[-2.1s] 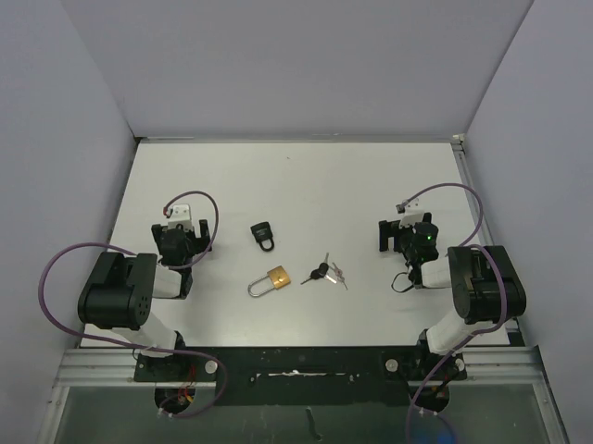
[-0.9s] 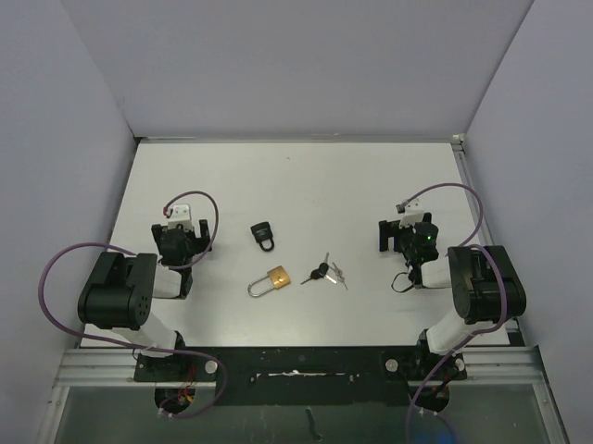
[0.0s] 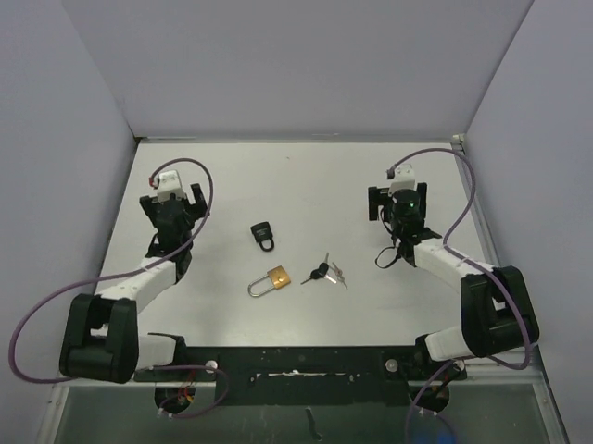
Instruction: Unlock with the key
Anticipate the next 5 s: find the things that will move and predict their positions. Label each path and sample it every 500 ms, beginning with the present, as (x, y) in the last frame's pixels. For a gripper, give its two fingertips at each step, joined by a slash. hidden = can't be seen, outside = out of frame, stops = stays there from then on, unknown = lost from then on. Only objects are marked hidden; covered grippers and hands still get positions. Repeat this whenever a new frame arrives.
black-headed keys: (318, 271) (318, 271) (318, 271) (318, 271) (318, 271) (318, 271) (317, 271) (314, 269) (314, 256) (315, 246) (318, 237)
robot's left gripper: (163, 204)/(196, 196) (208, 215)/(236, 209) (236, 241)/(266, 241) (233, 248)/(264, 247) (234, 250)/(264, 249) (234, 250)/(264, 248) (234, 250)/(264, 248) (234, 250)/(264, 248) (241, 247)/(270, 247) (266, 245)/(289, 253) (283, 253)/(302, 266)
robot's right gripper: (377, 202)/(410, 199) (343, 213)/(372, 207) (319, 260)/(346, 245) (315, 265)/(341, 250) (314, 274)/(328, 264) (316, 278)/(328, 268) (318, 279)/(327, 271) (319, 272)/(321, 270) (320, 255)/(322, 254) (321, 248)/(323, 247) (324, 242)/(326, 242)

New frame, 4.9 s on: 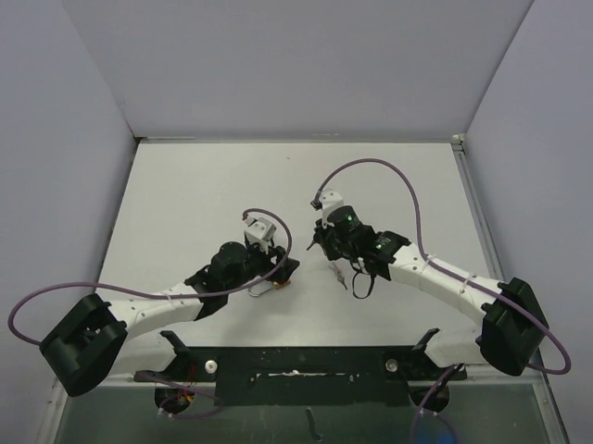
black-headed keys: (317, 239) (322, 232) (328, 225) (332, 220) (330, 219) (327, 216) (325, 216) (326, 216) (326, 217) (316, 218) (313, 216)
robot's left gripper: (279, 251)/(298, 262) (286, 249)/(306, 263) (286, 241)/(307, 254) (287, 241)/(307, 253) (293, 236)/(310, 246) (301, 229)/(319, 241) (309, 218)/(329, 233) (314, 214)/(331, 226) (321, 217)/(325, 220) (316, 227)/(317, 228) (310, 217)/(311, 219)
robot's right gripper: (323, 243)/(325, 242) (324, 240)/(326, 239) (325, 238)/(327, 238) (336, 222)/(338, 222) (333, 221)/(335, 221) (330, 220)/(331, 220) (328, 220)/(329, 221) (327, 221)/(329, 222) (328, 222)/(330, 223) (333, 219)/(341, 222) (351, 218)/(373, 220)

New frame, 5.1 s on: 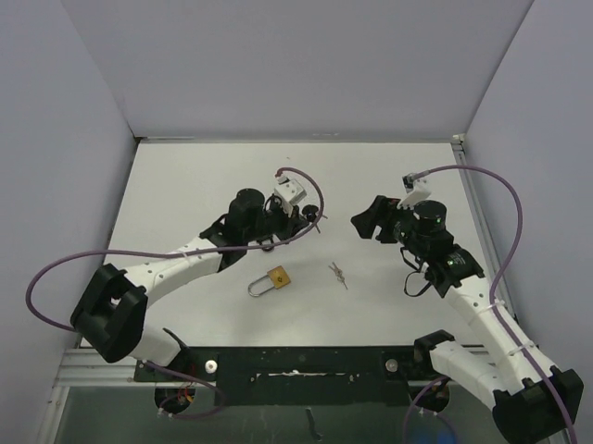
black-headed keys: (312, 216) (328, 228) (331, 228) (336, 227) (336, 227) (337, 227) (337, 227) (337, 229) stops
robot's left gripper: (308, 222)/(309, 223) (325, 243)/(325, 244) (328, 245)/(328, 246) (332, 241)/(333, 242) (332, 241)/(332, 242) (335, 242)/(336, 243) (336, 243)/(336, 244) (335, 244)/(336, 246) (333, 247)/(334, 248) (321, 233)/(327, 242) (317, 232)/(323, 242)
robot's right gripper: (353, 218)/(376, 219) (354, 219)/(371, 214) (347, 223)/(360, 217) (346, 221)/(359, 213) (341, 220)/(350, 212) (333, 225)/(339, 217) (333, 224)/(337, 219) (332, 226)/(336, 221) (331, 228)/(333, 224) (334, 225)/(335, 224) (337, 220)/(338, 218)

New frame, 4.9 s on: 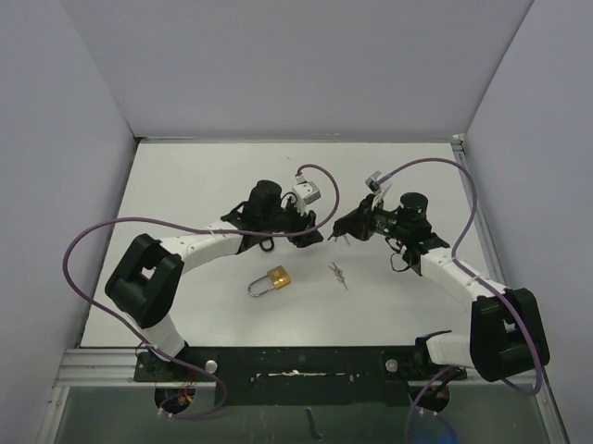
black padlock: (262, 236) (262, 236) (262, 236) (262, 236) (262, 236) (263, 237) (264, 237) (266, 237) (269, 237) (281, 240) (304, 244)
black-headed keys: (340, 231) (342, 228) (346, 228) stops
robot's left gripper: (316, 229)/(322, 238) (323, 230)/(330, 240) (278, 216)/(303, 228) (245, 229)/(276, 230) (246, 238)/(276, 235) (253, 233)/(283, 232) (257, 231)/(286, 233) (258, 234)/(283, 237) (260, 233)/(276, 236) (274, 229)/(288, 235) (301, 236)/(312, 249)
robot's right gripper: (336, 222)/(337, 220) (337, 216)/(339, 216) (345, 214)/(347, 213) (350, 214)/(352, 213) stops

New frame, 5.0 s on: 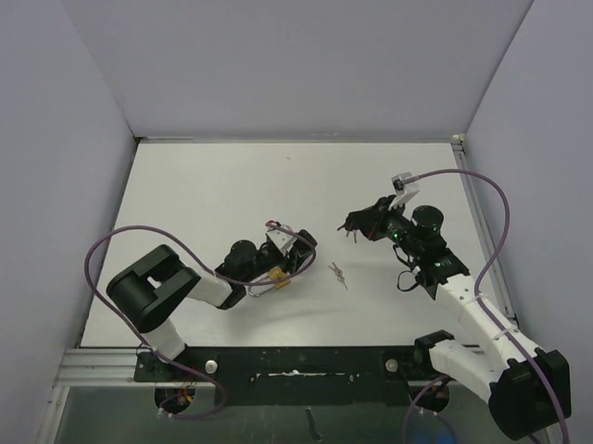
black padlock: (304, 244) (312, 246) (312, 238) (299, 210) (302, 208) (305, 211) (308, 216) (307, 206) stops
black-headed keys: (349, 228) (349, 233) (352, 231) (356, 213) (356, 195) (354, 190) (353, 197) (350, 199) (334, 202) (329, 203) (330, 201)
robot's left gripper: (301, 236)/(312, 249) (313, 237)/(321, 254) (313, 228)/(322, 244) (302, 198)/(313, 213) (308, 204)/(314, 222) (306, 200)/(313, 218) (312, 208)/(316, 228) (308, 195)/(315, 214) stops
robot's right gripper: (351, 213)/(352, 213) (349, 219)/(351, 218) (352, 216)/(354, 215) (357, 195)/(359, 194) (353, 187)/(355, 186) (355, 172)/(357, 171) (352, 181)/(354, 180) (350, 182)/(353, 181) (327, 189)/(329, 187) stops

